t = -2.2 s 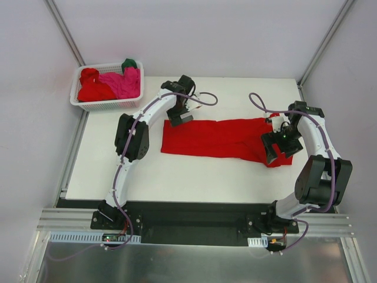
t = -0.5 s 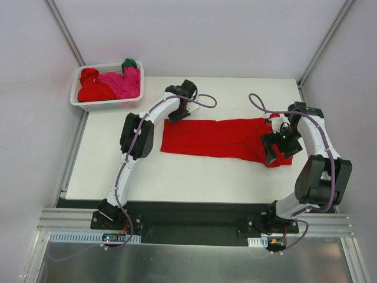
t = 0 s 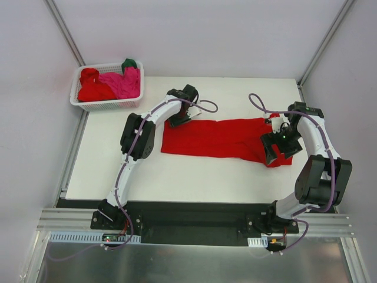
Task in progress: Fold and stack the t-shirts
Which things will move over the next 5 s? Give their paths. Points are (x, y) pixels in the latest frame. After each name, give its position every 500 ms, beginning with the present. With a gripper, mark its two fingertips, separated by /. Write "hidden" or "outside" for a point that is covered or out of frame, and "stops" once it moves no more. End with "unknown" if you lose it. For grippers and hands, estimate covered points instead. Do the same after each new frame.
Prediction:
red t-shirt: (229, 140) (229, 140) (229, 140) (228, 140) (224, 137) (219, 136) (218, 136) (217, 136) (217, 136) (202, 138) (200, 139)
robot's left gripper: (168, 121)/(171, 127) (169, 123)/(171, 126) (170, 123)/(170, 125) (167, 119)/(168, 120) (165, 113)/(165, 114) (159, 112)/(159, 114) (152, 91)/(158, 109) (189, 109)/(195, 128) (176, 125)/(184, 141) (159, 133)/(169, 147) (156, 118)/(167, 134)
robot's right gripper: (268, 163)/(284, 158) (268, 163)/(284, 158) (267, 163)/(284, 158) (267, 165)/(284, 160) (267, 166)/(284, 161) (267, 165)/(284, 160) (267, 165)/(284, 160) (269, 149)/(287, 142) (266, 156)/(282, 149) (258, 155)/(272, 148) (245, 151)/(257, 146)

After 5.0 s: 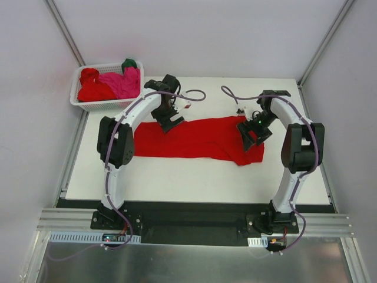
robot's left gripper: (156, 118)/(166, 133) (149, 121)/(159, 137) (148, 121)/(157, 137) (147, 120)/(157, 137) (148, 118)/(158, 134) (149, 116)/(159, 133) (149, 116)/(159, 133) (149, 116)/(159, 133) (146, 119)/(156, 136) (151, 122)/(164, 134) (156, 119)/(170, 131)
robot's right gripper: (245, 151)/(256, 145) (238, 151)/(248, 147) (240, 150)/(249, 145) (243, 147)/(245, 146) (247, 139)/(247, 139) (252, 138)/(252, 138) (254, 136)/(254, 136) (252, 146)/(264, 137) (247, 127)/(260, 117) (247, 150)/(259, 143) (255, 156)/(268, 149)

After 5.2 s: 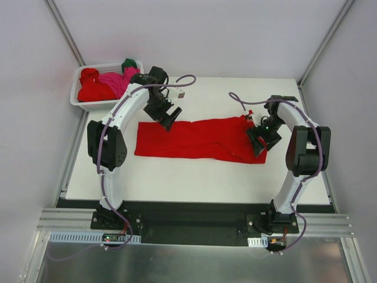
robot's left gripper: (156, 119)/(170, 131) (157, 120)/(170, 131) (157, 120)/(170, 133) (157, 120)/(170, 133) (158, 120)/(170, 133) (159, 121)/(171, 134) (158, 121)/(170, 134) (150, 118)/(163, 131) (154, 128)/(164, 142) (152, 127)/(161, 141) (151, 133)/(157, 148)
robot's right gripper: (256, 156)/(267, 150) (257, 154)/(262, 152) (257, 152)/(261, 150) (256, 152)/(256, 152) (259, 158)/(259, 158) (259, 161)/(259, 161) (255, 164)/(267, 157) (259, 133)/(274, 124) (247, 141)/(260, 133) (241, 141)/(253, 133) (244, 135)/(256, 125)

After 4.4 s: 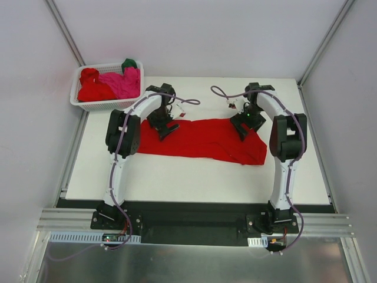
robot's left gripper: (153, 127)/(162, 141) (151, 130)/(158, 144) (161, 137)/(164, 153) (168, 139)/(171, 155) (156, 138)/(161, 153) (156, 144)/(159, 158) (152, 140)/(157, 155) (152, 133)/(158, 149) (168, 144)/(172, 160) (175, 150)/(177, 166) (157, 157)/(160, 172)
robot's right gripper: (242, 140)/(254, 132) (242, 138)/(254, 129) (245, 130)/(258, 120) (240, 126)/(253, 117) (237, 132)/(249, 123) (230, 141)/(241, 135) (229, 145)/(240, 138) (231, 135)/(241, 125) (233, 131)/(243, 120) (234, 129)/(243, 117) (239, 130)/(249, 118)

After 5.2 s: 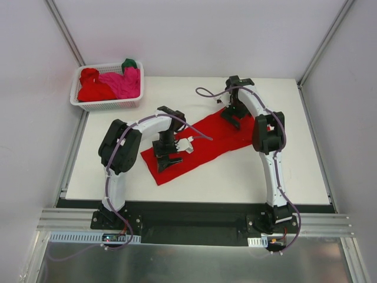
red t-shirt: (207, 141) (206, 140) (201, 140) (196, 141) (194, 141) (194, 141) (197, 140) (200, 139) (201, 137) stops
robot's left gripper: (156, 158)/(160, 173) (160, 166)/(163, 181) (167, 176)/(170, 191) (182, 181)/(185, 195) (175, 174)/(176, 190) (164, 171)/(166, 186) (167, 174)/(170, 187) (185, 181)/(185, 195) (200, 181)/(198, 195) (200, 185)/(198, 198) (190, 175)/(190, 190)
robot's right gripper: (239, 129)/(250, 117) (239, 124)/(248, 111) (234, 117)/(244, 104) (223, 114)/(232, 100) (223, 114)/(232, 100) (223, 115)/(233, 100) (223, 114)/(232, 100) (219, 111)/(227, 96) (210, 108)/(218, 93) (207, 98)/(215, 83) (218, 105)/(225, 89)

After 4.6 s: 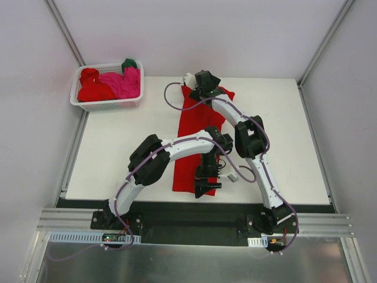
robot's left gripper: (200, 185)/(198, 198) (178, 164)/(182, 179) (178, 156)/(185, 170) (175, 162)/(182, 176) (175, 163)/(182, 177) (178, 159)/(185, 173) (179, 160)/(186, 174) (181, 159)/(187, 174) (180, 161)/(186, 176) stops
robot's right gripper: (206, 96)/(214, 81) (232, 104)/(241, 90) (234, 100)/(248, 87) (232, 111)/(247, 103) (224, 106)/(238, 100) (223, 112)/(235, 103) (222, 100)/(234, 89) (225, 101)/(238, 90) (232, 95)/(246, 83) (235, 108)/(247, 96) (238, 121)/(250, 109)

